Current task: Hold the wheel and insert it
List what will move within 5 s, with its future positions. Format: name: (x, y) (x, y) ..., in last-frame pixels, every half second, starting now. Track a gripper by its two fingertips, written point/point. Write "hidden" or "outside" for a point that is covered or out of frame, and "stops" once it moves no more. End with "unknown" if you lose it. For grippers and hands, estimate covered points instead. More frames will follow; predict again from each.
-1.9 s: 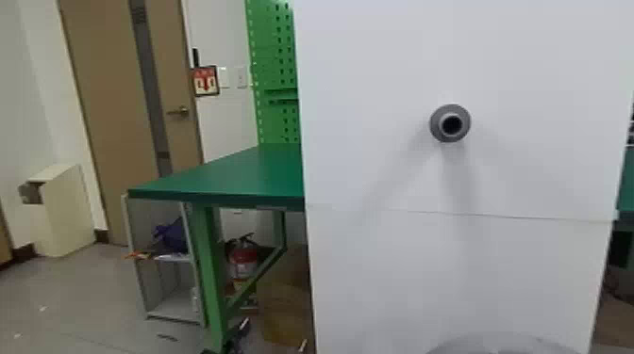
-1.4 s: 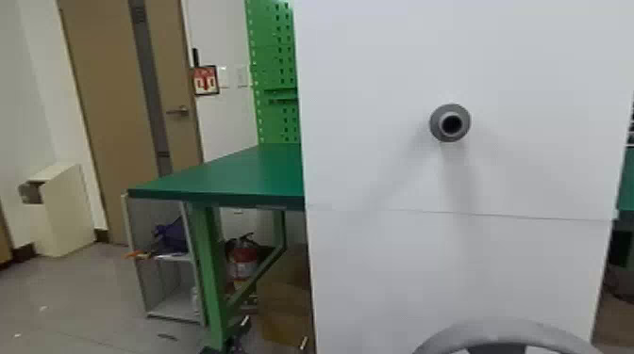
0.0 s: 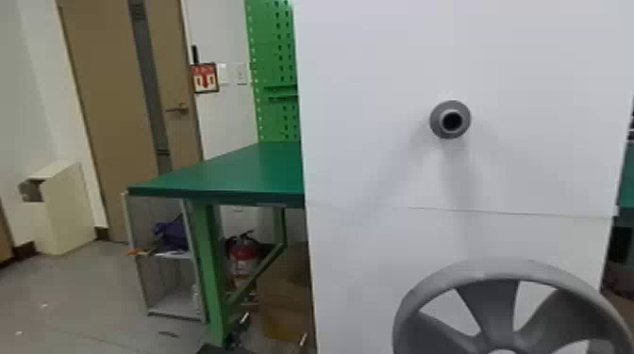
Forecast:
gray five-spoke wheel: (514, 349) (508, 331) (500, 311) (496, 290) (493, 268) (488, 239) (485, 212) (480, 193) (475, 174) (472, 158) (470, 144)
robot's left gripper: (265, 310)/(318, 331) (265, 310)/(318, 331) (267, 308)/(319, 330) (267, 308)/(320, 330) (269, 307)/(322, 329) (271, 306)/(323, 329) (274, 306)/(327, 329) (275, 306)/(328, 329) (277, 306)/(329, 330) stops
robot's right gripper: outside (613, 347)/(621, 348) (601, 325)/(609, 326) (601, 302)/(608, 303) (599, 278)/(607, 279) (594, 249)/(601, 249) (592, 221)/(600, 221) (590, 199)/(597, 199) (584, 178)/(591, 178) (576, 160)/(583, 160) (586, 142)/(595, 141)

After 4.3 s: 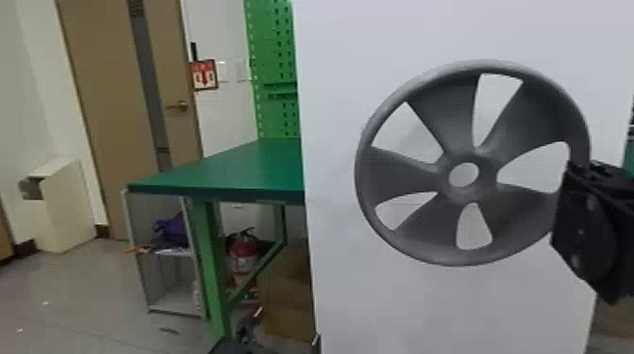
gray five-spoke wheel: (473, 163) (470, 151) (472, 130) (482, 120) (489, 112) (478, 111) (464, 110) (460, 104) (464, 100) stops
robot's left gripper: (278, 305)/(330, 330) (280, 305)/(332, 331) (284, 306)/(336, 333) (286, 305)/(338, 332) (289, 305)/(341, 333) (293, 306)/(345, 334) stops
robot's right gripper: (581, 166)/(589, 166) (579, 151)/(586, 151) (590, 127)/(598, 127) (604, 122)/(613, 121) (612, 114)/(621, 114) (599, 111)/(608, 111) (577, 109)/(585, 109) (576, 99)/(584, 98) (582, 95)/(590, 94) (579, 93)/(588, 92) (578, 92)/(586, 91)

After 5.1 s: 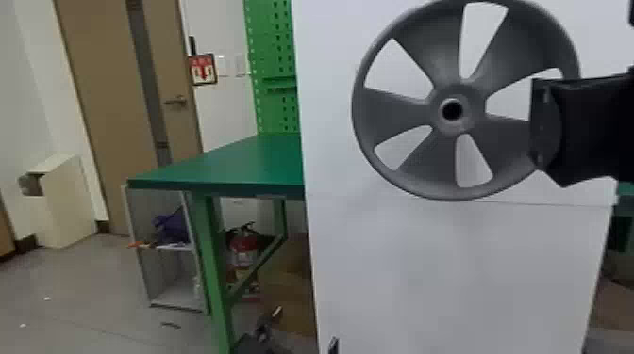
gray five-spoke wheel: (466, 97) (472, 92) (480, 91) (472, 95) (467, 98) (464, 98) stops
robot's left gripper: (296, 306)/(348, 335) (300, 304)/(351, 333) (300, 302)/(351, 331) (300, 299)/(351, 328) (300, 297)/(351, 326) (300, 295)/(351, 324) (300, 294)/(351, 322) (301, 292)/(351, 321) (301, 290)/(352, 319) (301, 287)/(352, 316) (302, 285)/(353, 314)
robot's right gripper: (579, 92)/(587, 91) (584, 89)/(592, 88) (591, 89)/(599, 89) (578, 91)/(586, 90) (569, 99)/(576, 98) (563, 96)/(570, 96) (561, 94)/(568, 93) (567, 92)/(574, 91) (565, 87)/(572, 87) (550, 77)/(557, 75) (562, 81)/(569, 80)

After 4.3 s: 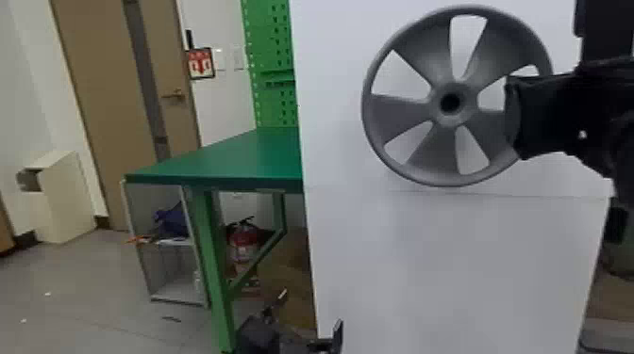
robot's left gripper: (301, 289)/(352, 318) (301, 286)/(352, 315) (303, 285)/(353, 314) (303, 287)/(353, 316) (302, 290)/(352, 319) (290, 279)/(341, 301) (270, 267)/(322, 285) (267, 266)/(319, 284) (266, 263)/(319, 281) (272, 266)/(325, 285) (274, 264)/(327, 283)
robot's right gripper: (552, 79)/(559, 78) (557, 77)/(564, 76) (570, 85)/(577, 85) (549, 90)/(580, 87) (526, 92)/(600, 88) (526, 119)/(604, 120) (542, 195)/(622, 203) (566, 264)/outside (573, 304)/outside (573, 347)/outside (564, 352)/outside

